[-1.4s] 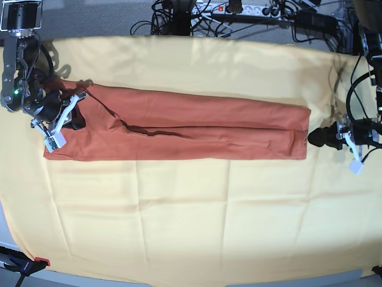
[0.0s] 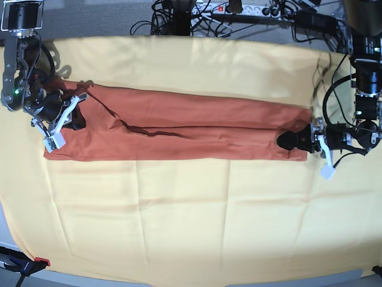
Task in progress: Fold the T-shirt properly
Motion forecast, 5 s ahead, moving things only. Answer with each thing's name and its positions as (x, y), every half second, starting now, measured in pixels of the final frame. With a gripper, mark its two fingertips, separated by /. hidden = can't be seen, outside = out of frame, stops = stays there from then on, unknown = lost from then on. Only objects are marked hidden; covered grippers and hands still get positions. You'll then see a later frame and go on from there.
rust-red T-shirt: (169, 126) (171, 126) (172, 127) (173, 128) (169, 129) (175, 132) (165, 131) (151, 130) (143, 128) (140, 128) (139, 128)
robot's left gripper: (284, 139)/(278, 138) (279, 139)/(278, 139) (291, 148)/(290, 147) (286, 149)/(285, 149) (269, 157)/(268, 157) (283, 164)/(282, 164) (267, 164)/(266, 164) (221, 158)/(220, 157) (188, 140)/(187, 139) (181, 150)/(175, 144) (182, 149)/(177, 142)

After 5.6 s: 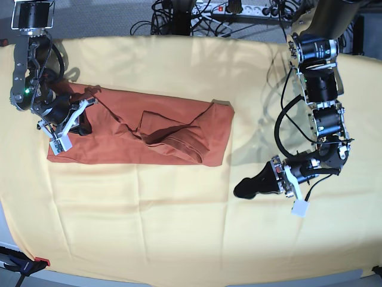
rust-red T-shirt: (139, 128) (139, 128) (139, 126) (139, 125) (138, 126) (138, 126) (139, 127) (135, 129) (131, 132) (136, 133) (141, 135)
robot's left gripper: (236, 194)/(236, 194) (211, 152)/(211, 152) (192, 140)/(192, 140) (205, 139)/(205, 139) (205, 140)/(205, 140) (204, 140)/(204, 140) (205, 147)/(205, 147) (242, 181)/(241, 181) (244, 141)/(244, 141) stops
robot's right gripper: (97, 124)/(96, 124) (97, 124)/(97, 124) (97, 124)/(96, 124) (82, 144)/(75, 146) (58, 123)/(43, 120) (91, 117)/(79, 118) (86, 123)/(85, 124) (44, 149)/(42, 149) (98, 148)/(96, 149) (161, 146)/(159, 147) (197, 126)/(180, 143)

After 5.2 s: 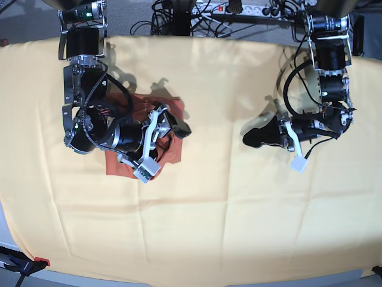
rust-red T-shirt: (143, 135) (143, 135) (143, 136) (145, 138) (145, 138) (146, 139) (151, 133) (154, 129) (155, 125) stops
robot's left gripper: (246, 139)/(246, 139) (246, 139)/(246, 139) (246, 139)/(246, 139) (246, 139)/(246, 139) (246, 139)/(246, 139) (246, 139)/(246, 139) (246, 139)/(246, 139) (246, 139)/(246, 139) (259, 145)/(259, 145) (187, 105)/(187, 104) (159, 83)/(159, 82)
robot's right gripper: (192, 134)/(174, 153) (182, 134)/(164, 155) (192, 125)/(177, 150) (197, 136)/(181, 161) (196, 136)/(179, 162) (164, 137)/(143, 159) (179, 106)/(162, 131) (221, 84)/(211, 114) (180, 172)/(180, 173) (147, 183)/(146, 184) (149, 174)/(148, 175)

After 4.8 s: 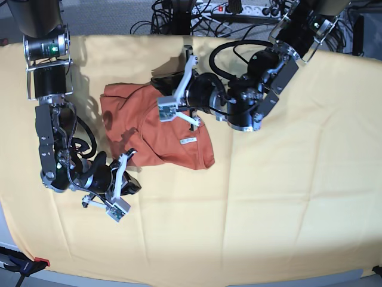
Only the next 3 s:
rust-red T-shirt: (155, 124) (156, 123) (150, 138) (148, 145) (149, 143) (152, 140) (153, 138)
robot's left gripper: (157, 81)/(157, 81) (165, 84)/(165, 84) (176, 125)/(176, 125) (199, 165)/(199, 164) (212, 191)/(212, 191) (216, 176)/(216, 175) (220, 172)/(220, 172)
robot's right gripper: (144, 189)/(143, 190) (146, 154)/(145, 155) (128, 143)/(128, 143) (101, 157)/(100, 158) (106, 122)/(105, 123) (119, 105)/(119, 105) (111, 119)/(110, 120)

